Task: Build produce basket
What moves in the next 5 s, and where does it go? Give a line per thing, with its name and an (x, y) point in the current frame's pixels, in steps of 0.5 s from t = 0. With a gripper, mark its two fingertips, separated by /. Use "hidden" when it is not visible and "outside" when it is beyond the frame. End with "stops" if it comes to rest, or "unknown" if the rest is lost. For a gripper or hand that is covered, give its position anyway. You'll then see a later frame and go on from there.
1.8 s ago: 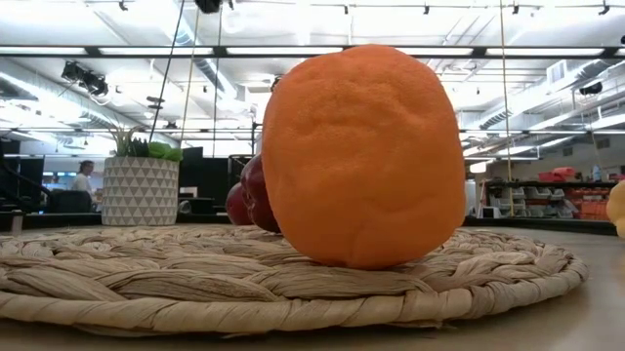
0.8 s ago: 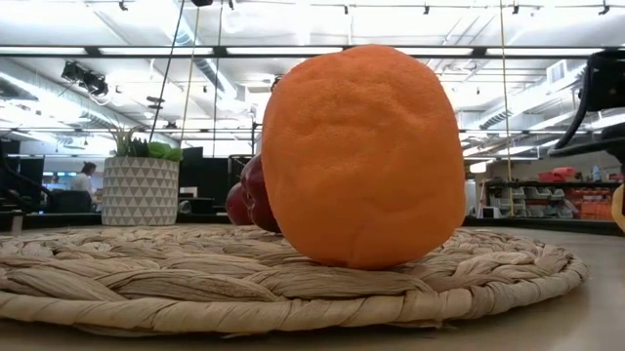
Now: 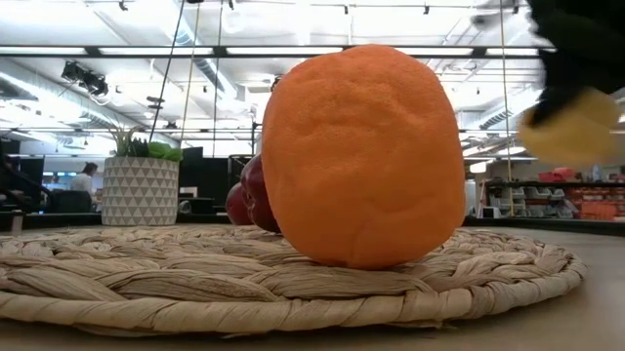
yellow fruit: (570, 127) (441, 90) hidden hidden hidden hidden hidden hidden hidden hidden hidden
robot's left gripper: outside outside outside outside (267, 24)/outside (265, 18)/outside (264, 22)/outside (262, 28)/outside (263, 28)/outside (267, 48)/(274, 15) (269, 46)/(273, 10)
robot's right gripper: (530, 126)/(559, 124) (409, 84)/(436, 84) (353, 106)/(373, 102) (339, 110)/(355, 110) (341, 111)/(357, 113) (338, 111)/(356, 113) (324, 102)/(334, 112) (345, 146)/(359, 157) (348, 158)/(364, 167) (344, 151)/(363, 162) (335, 186)/(352, 188)

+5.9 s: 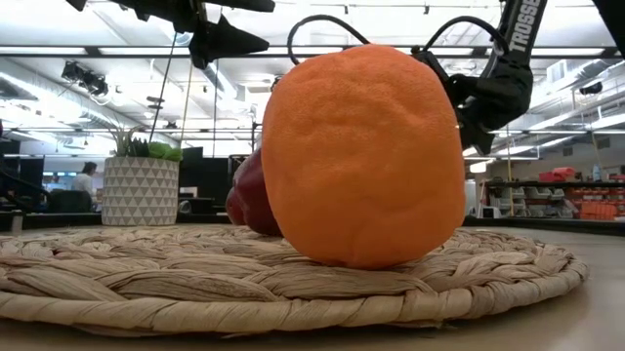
dark red apple: (285, 189) (286, 189) (290, 188) (295, 187) (295, 187) (295, 187) (295, 187) (295, 187) (293, 185) (284, 183) (274, 181)
robot's left gripper: (268, 46)/(273, 8) (268, 46)/(273, 9) (268, 46)/(273, 8) (268, 47)/(274, 9) (265, 59)/(272, 24) (262, 67)/(270, 32) (260, 71)/(268, 37) stops
robot's right gripper: (319, 210)/(335, 209) (313, 189)/(329, 191) (323, 64)/(339, 76) (319, 79)/(333, 90) (311, 130)/(328, 130) (323, 147)/(343, 145) (309, 139)/(327, 139) (311, 147)/(320, 155) (353, 156)/(342, 167) (359, 83)/(345, 117) (351, 124)/(335, 154)

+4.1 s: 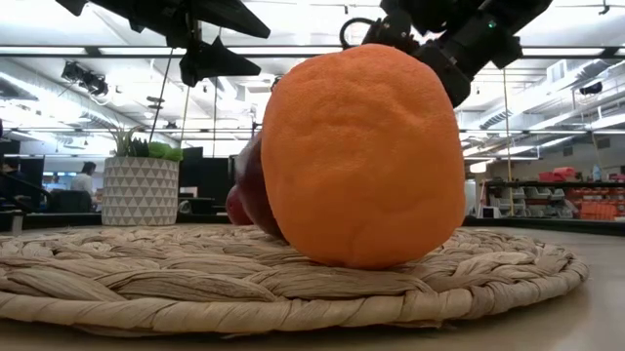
dark red apple: (292, 184) (282, 182) (272, 181) stops
robot's left gripper: (260, 71)/(268, 35) (259, 72)/(267, 37) (257, 75)/(265, 39) (255, 80)/(263, 45) (255, 80)/(263, 45) (253, 82)/(262, 48) (252, 84)/(261, 50) (252, 85)/(260, 51) (251, 86)/(260, 52) (245, 93)/(255, 58) (259, 33)/outside
robot's right gripper: (352, 153)/(343, 163) (363, 89)/(346, 124) (346, 141)/(333, 165) (340, 186)/(330, 197) (329, 87)/(339, 87) (340, 78)/(358, 76) (340, 124)/(358, 123) (327, 105)/(342, 111) (344, 67)/(332, 99) (382, 26)/(353, 85) outside/(405, 55)

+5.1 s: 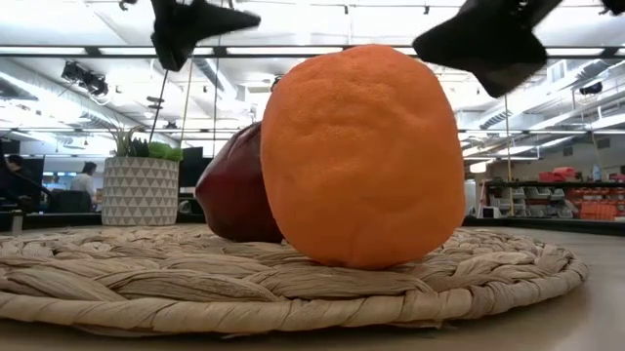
orange: (363, 157) (353, 156) (365, 157) (362, 157) (360, 157) (358, 158) (356, 155) (398, 59) (383, 16) (363, 18) (352, 101)
robot's left gripper: (257, 21)/outside outside outside (256, 3)/outside (255, 2)/outside (255, 2)/outside (254, 3)/outside outside outside (311, 40)/(322, 6) (287, 87)/(297, 66)
robot's right gripper: outside/(416, 56) outside/(420, 109) (430, 16)/(378, 121) (382, 47)/(367, 133) (389, 23)/(365, 128) (389, 35)/(354, 150) (213, 248)/(269, 247) (284, 119)/(296, 164) outside/(339, 10) (332, 44)/(343, 47) (331, 120)/(342, 126)

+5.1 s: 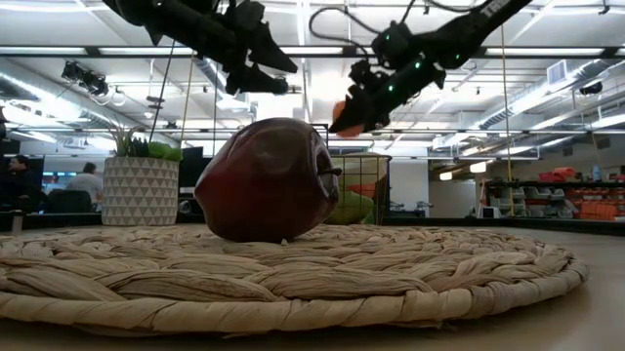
orange: (350, 118) (352, 162) (359, 167) stops
robot's left gripper: (287, 88)/(297, 69) (286, 90)/(296, 70) (286, 89)/(297, 70) (286, 89)/(297, 70) (286, 89)/(297, 70) (286, 89)/(297, 70) (290, 82)/(301, 59) (276, 105)/(289, 83) (131, 140)/(148, 120) outside outside
robot's right gripper: (329, 130)/(341, 135) (321, 142)/(335, 147) (310, 127)/(323, 135) (307, 123)/(321, 133) (310, 127)/(324, 136) (307, 117)/(317, 130) (294, 83)/(292, 102) (347, 129)/(341, 148) (376, 161)/(368, 177) (380, 172)/(372, 186) (373, 167)/(363, 180)

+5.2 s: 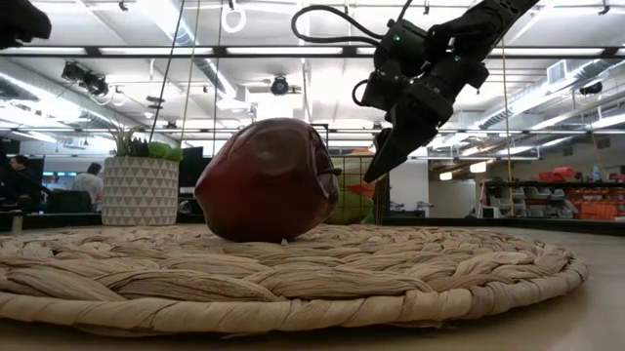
round bright red fruit: hidden hidden hidden hidden (20, 187) (118, 144) (216, 101) hidden hidden hidden hidden
robot's left gripper: outside outside outside outside outside (109, 118)/(138, 117) (212, 81)/(232, 81) (253, 111)/(267, 109) (263, 133)/(270, 137) (264, 130)/(272, 136) (238, 131)/(239, 131)
robot's right gripper: (375, 168)/(365, 181) (373, 167)/(363, 180) (373, 167)/(363, 180) (373, 167)/(363, 180) (373, 167)/(363, 180) (390, 177)/(379, 191) (394, 178)/(388, 196) (388, 183)/(394, 199) (384, 185)/(395, 198) (384, 186)/(396, 195) (385, 182)/(394, 191)

